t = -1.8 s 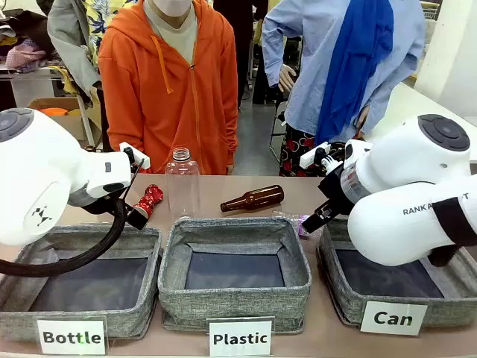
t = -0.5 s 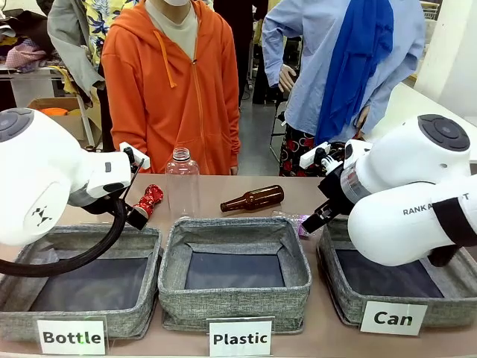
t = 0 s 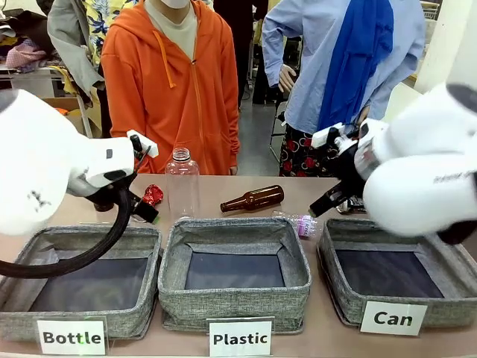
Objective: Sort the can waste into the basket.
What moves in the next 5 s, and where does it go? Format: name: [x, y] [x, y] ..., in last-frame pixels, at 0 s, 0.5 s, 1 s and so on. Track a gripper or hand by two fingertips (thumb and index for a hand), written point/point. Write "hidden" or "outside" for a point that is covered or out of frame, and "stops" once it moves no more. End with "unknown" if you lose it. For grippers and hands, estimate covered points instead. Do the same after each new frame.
large clear plastic bottle: [183, 187] [183, 187] [183, 187] [183, 187] [183, 187] [183, 187] [183, 187] [183, 187] [183, 187] [186, 175] [196, 178]
hand on the left: outside outside outside outside outside outside [177, 140]/[186, 139] [178, 145]/[191, 142] [177, 152]/[198, 148] [184, 139]/[195, 137] [197, 138]/[209, 136]
robot's left gripper: [158, 221]/[132, 203] [108, 197]/[98, 183] outside outside outside outside stops
robot's right gripper: [337, 198]/[311, 213] [373, 183]/[353, 178] [476, 176]/[474, 148] outside outside outside [444, 198]/[409, 187] [443, 195]/[406, 191] [441, 193]/[405, 190] [414, 178]/[383, 176] [400, 179]/[374, 181]

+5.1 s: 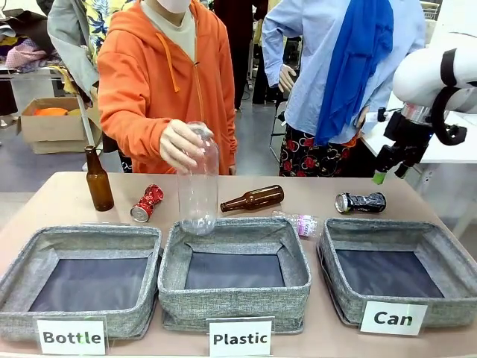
large clear plastic bottle: [198, 179] [225, 236] [239, 253] stops
hand on the left: [200, 139]/[212, 136] [255, 207]/[260, 222] [261, 222]/[266, 236] [237, 185]/[241, 197] [212, 148]/[216, 159] [200, 126]/[204, 136] [207, 127]/[212, 137] [208, 130]/[212, 140] [212, 129]/[216, 139] [226, 139]/[232, 148] [248, 164]/[255, 175]
robot's right gripper: [398, 178]/[376, 182] [388, 184]/[394, 196] [386, 180]/[396, 195] [382, 187]/[392, 202] [372, 201]/[382, 216] [372, 204]/[382, 219] [366, 202]/[377, 218] [366, 200]/[377, 217] [366, 188]/[377, 206] [358, 198]/[368, 217] [358, 209]/[365, 220]

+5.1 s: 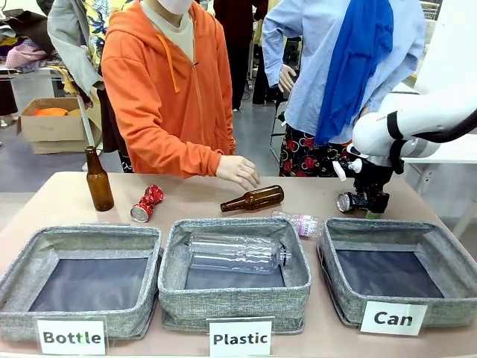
brown glass bottle: [253, 199] [253, 199] [240, 181] [205, 168] [143, 169] [118, 219] [98, 258] stops
crushed black can: [362, 202] [365, 203] [379, 183] [400, 182] [426, 214] [426, 217] [426, 220] [423, 238] [414, 289] stops
hand on the left: [253, 170]/[259, 182] [257, 189]/[268, 196] [247, 173]/[259, 179] [211, 158]/[223, 167] [142, 159]/[153, 175] [120, 212]/[125, 228] [107, 238]/[107, 257] [137, 160]/[137, 182] [182, 111]/[197, 121] [184, 115]/[196, 121] [192, 114]/[205, 121]
robot's right gripper: [359, 209]/[365, 219] [360, 212]/[365, 219] [367, 203]/[367, 203] [399, 196]/[399, 196] [421, 240]/[421, 240] [421, 242]/[421, 242] [415, 237]/[428, 248] [413, 232]/[434, 248] [412, 231]/[434, 247] [393, 217]/[405, 228] [363, 193]/[378, 186]

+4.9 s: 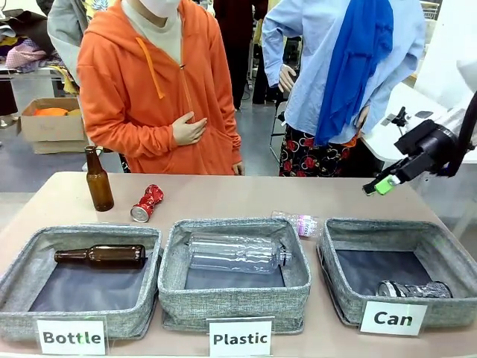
small plastic bottle with pink label: [301, 225] [301, 225] [301, 225] [301, 225] [301, 225] [301, 222] [290, 213] [245, 251] [219, 274] [213, 280] [212, 280]
hand on the left: [193, 113]/[206, 120] [188, 118]/[201, 124] [204, 129]/[215, 137] [241, 156]/[251, 165] [288, 195]/[298, 209] [297, 209]/[309, 216] [285, 201]/[298, 205] [243, 229]/[251, 243] [233, 216]/[236, 232] [228, 159]/[231, 169] [214, 131]/[219, 138]
hand on the right: [236, 173]/[241, 178] [226, 174]/[230, 180] [230, 175]/[233, 180] [236, 175]/[238, 181] outside outside outside [241, 172]/[243, 177] [241, 172]/[243, 177] [237, 172]/[239, 178] [234, 173]/[236, 179]
robot's left gripper: outside outside/[7, 218] outside/[2, 216] outside/[2, 216] outside/[4, 215] [65, 206]/[60, 205] [124, 185]/[102, 179] [121, 171]/[98, 171] outside outside [62, 171]/[42, 168]
robot's right gripper: [367, 194]/[377, 192] [367, 182]/[390, 165] stops

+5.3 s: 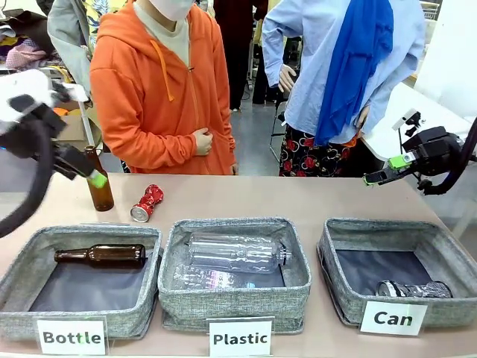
brown glass bottle: [98, 181] [98, 181] [98, 181] [98, 181] [91, 184] [79, 190] [72, 237] [90, 274] [94, 279] [89, 288] [83, 296]
hand on the left: [207, 130]/[212, 136] [209, 132]/[213, 139] outside outside outside outside [95, 222]/[82, 226] [130, 265]/[123, 276] [189, 167]/[188, 175] [199, 133]/[201, 140] [200, 129]/[203, 137]
hand on the right: [233, 173]/[236, 179] [233, 174]/[237, 180] [232, 175]/[236, 181] [231, 176]/[235, 182] [231, 177]/[233, 182] [230, 177]/[232, 182] [228, 176]/[230, 181] [226, 174]/[228, 180] [225, 174]/[227, 180] stops
robot's left gripper: [107, 184]/[82, 177] [132, 194]/[105, 186] [135, 197]/[106, 188] [146, 206]/[120, 195] [30, 237]/[19, 221] outside outside outside outside outside [18, 206]/outside

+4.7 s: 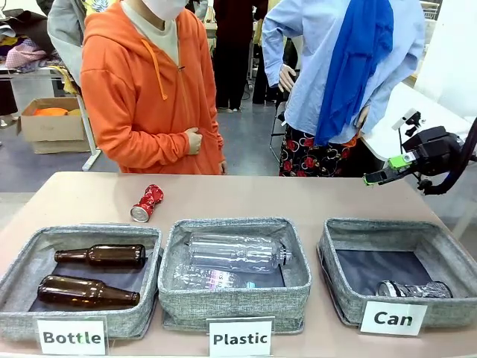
brown glass bottle: [86, 292] [81, 299] stops
crushed red can: [147, 203] [147, 203] [147, 203] [147, 203] [147, 203] [147, 203] [144, 199] [139, 193] [135, 187] [114, 179] [83, 219]
hand on the left: [198, 129]/[201, 136] [201, 130]/[205, 138] [201, 130]/[205, 138] [207, 128]/[210, 136] stops
robot's left gripper: outside [61, 213]/[25, 212] [130, 207]/[95, 201] [154, 194]/[125, 190] [155, 204]/[131, 198] [161, 210]/[138, 203] [154, 211]/[147, 208] [152, 209]/[149, 208] [148, 195]/[146, 194] [136, 187]/[133, 186] [105, 252]/[106, 249]

